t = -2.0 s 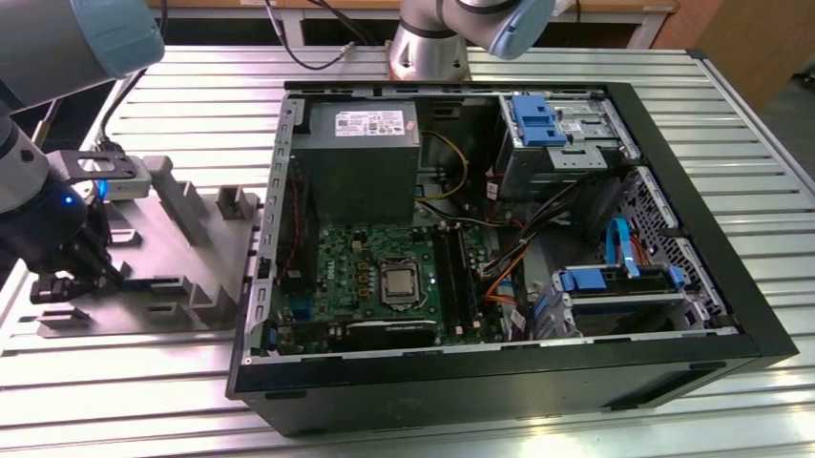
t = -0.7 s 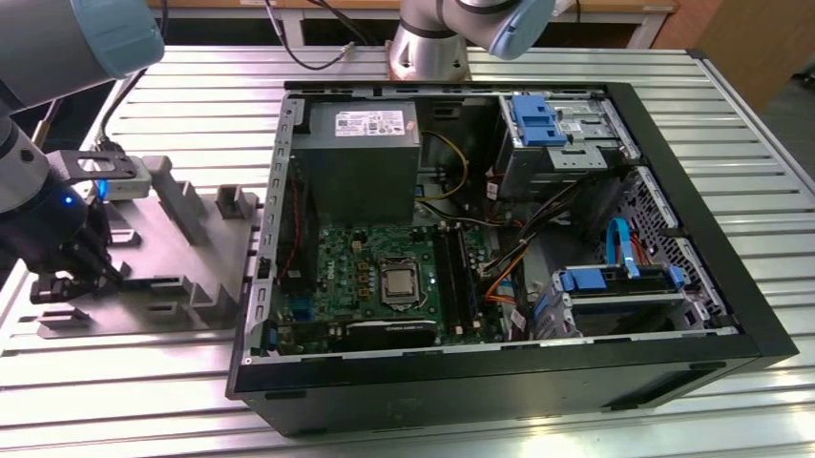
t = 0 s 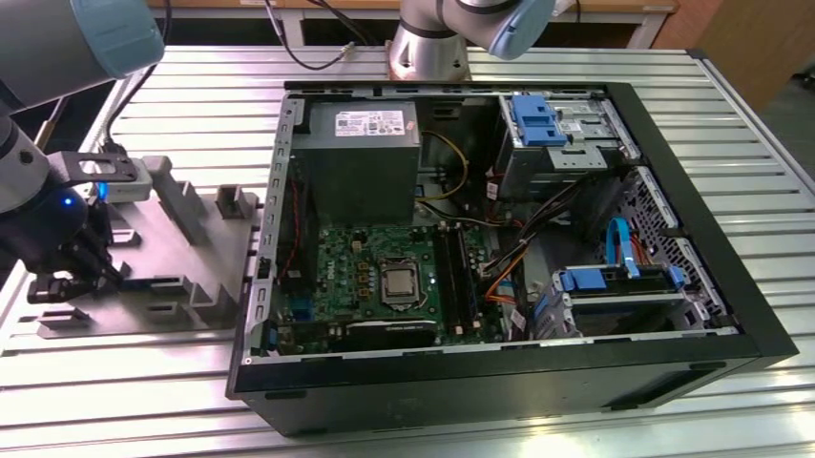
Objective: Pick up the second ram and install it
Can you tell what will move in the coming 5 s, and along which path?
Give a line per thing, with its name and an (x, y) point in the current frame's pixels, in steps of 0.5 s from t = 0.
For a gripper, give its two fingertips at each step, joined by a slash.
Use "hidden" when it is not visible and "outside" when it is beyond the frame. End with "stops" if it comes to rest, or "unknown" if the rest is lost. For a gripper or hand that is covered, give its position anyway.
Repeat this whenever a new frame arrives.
RAM stick: (120, 285) (120, 285) (120, 285) (120, 285) (119, 284) (117, 284) (117, 284) (115, 283) (110, 278) (102, 269) (94, 259)
gripper: (115, 284)/(114, 286) (115, 284)/(114, 286) (115, 284)/(114, 286) (115, 284)/(114, 286) (113, 283)/(113, 284) (112, 282)/(112, 283) (112, 282)/(112, 283) (112, 282)/(112, 283) (109, 279)/(109, 281) (104, 275)/(104, 276) (97, 268)/(96, 269)

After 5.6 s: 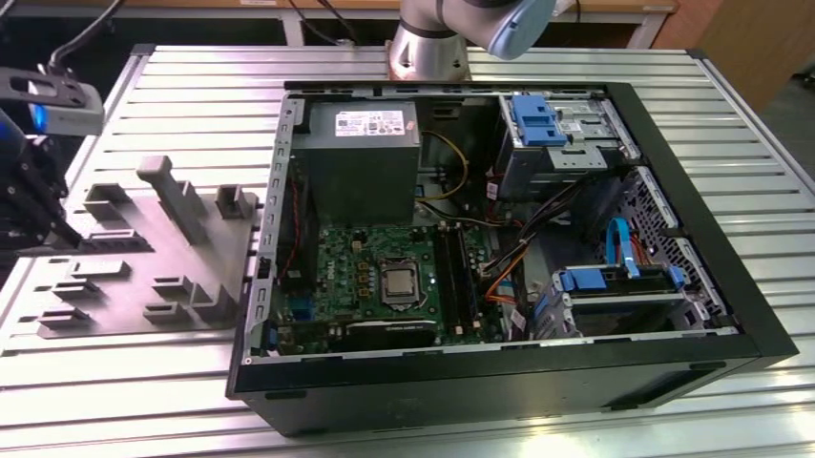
RAM stick: (84, 247) (73, 237) (64, 228) (55, 219) (45, 209) (34, 198) (25, 187) (16, 177) (8, 167) (8, 161) (21, 161)
gripper: (78, 251)/(77, 252) (61, 235)/(60, 237) (50, 226)/(50, 227) (40, 217)/(39, 218) (30, 207)/(29, 209) (16, 195)/(15, 197) (1, 181)/outside outside outside outside outside

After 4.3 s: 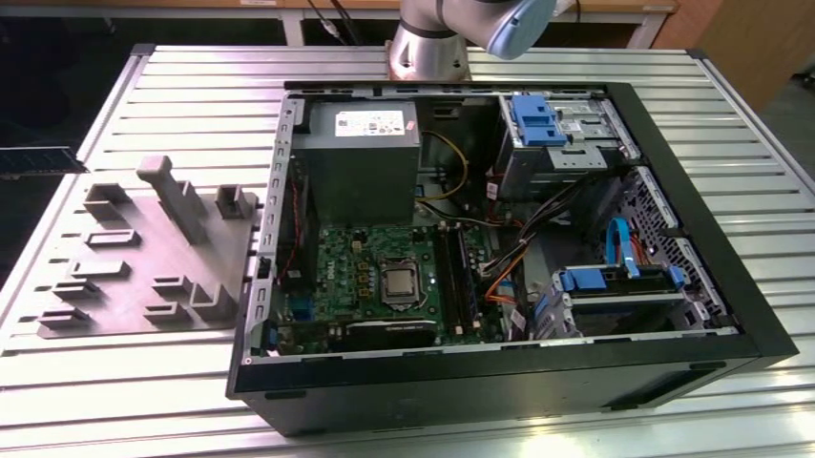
RAM stick: (3, 162) (16, 161) (29, 161) (42, 161) (56, 160) (78, 160) (99, 160) (124, 160) (151, 159) (177, 158) (203, 157)
gripper: outside outside (5, 158)/(3, 160) (24, 158)/(23, 160) (44, 158)/(43, 160) (67, 158)/(66, 159) (92, 157)/(91, 159) (116, 157)/(115, 159) (144, 157)/(143, 158) (169, 156)/(168, 158) (195, 156)/(195, 157)

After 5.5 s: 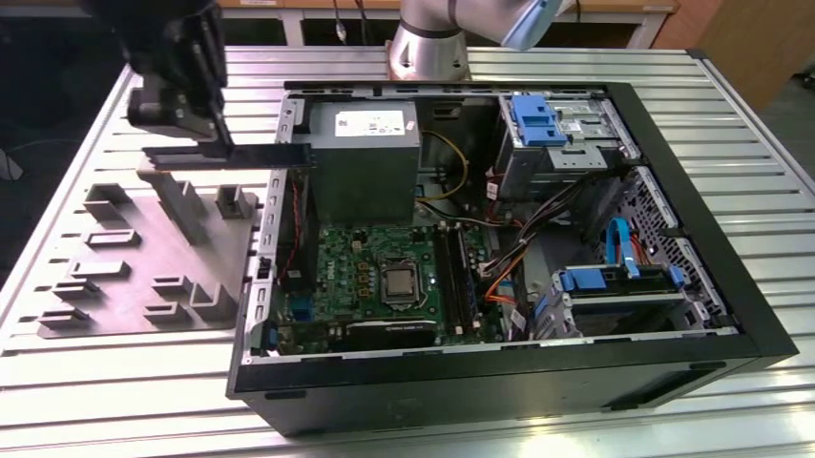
RAM stick: (229, 156) (257, 156) (285, 156) (313, 155) (340, 155) (367, 154) (391, 154) (409, 154) (409, 158) (409, 163) (409, 169)
gripper: (222, 155)/(222, 157) (250, 155)/(249, 157) (278, 155)/(278, 156) (306, 155)/(306, 156) (333, 154)/(333, 156) (360, 154)/(360, 155) (387, 154)/(387, 155) (401, 153)/(401, 155) (401, 155)/(401, 157) (400, 163)/(401, 164) (400, 170)/(401, 171)

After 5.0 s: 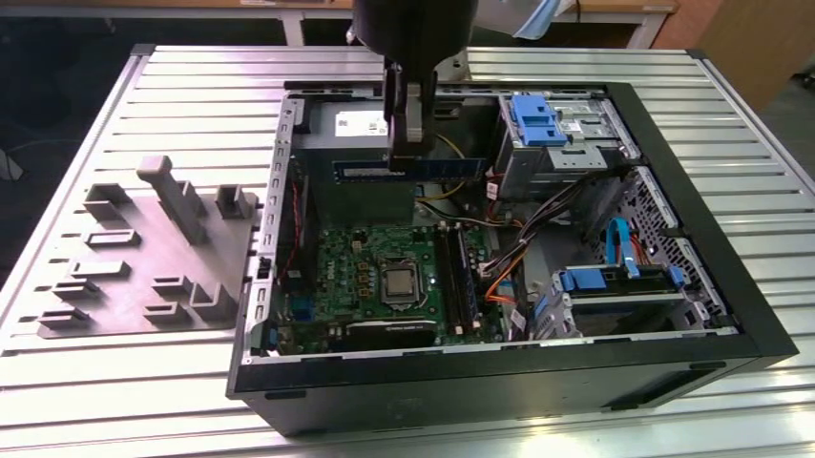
RAM stick: (409, 169) (408, 177) (407, 183) (407, 190) (407, 196) (406, 202) (405, 209) (405, 212) (404, 216) (404, 220) (404, 223)
gripper: (400, 170)/(401, 171) (400, 177)/(400, 178) (400, 183)/(400, 185) (400, 190)/(400, 191) (400, 196)/(400, 197) (399, 202)/(399, 203) (399, 208)/(399, 209) (399, 214)/(399, 216) (399, 220)/(399, 222) stops

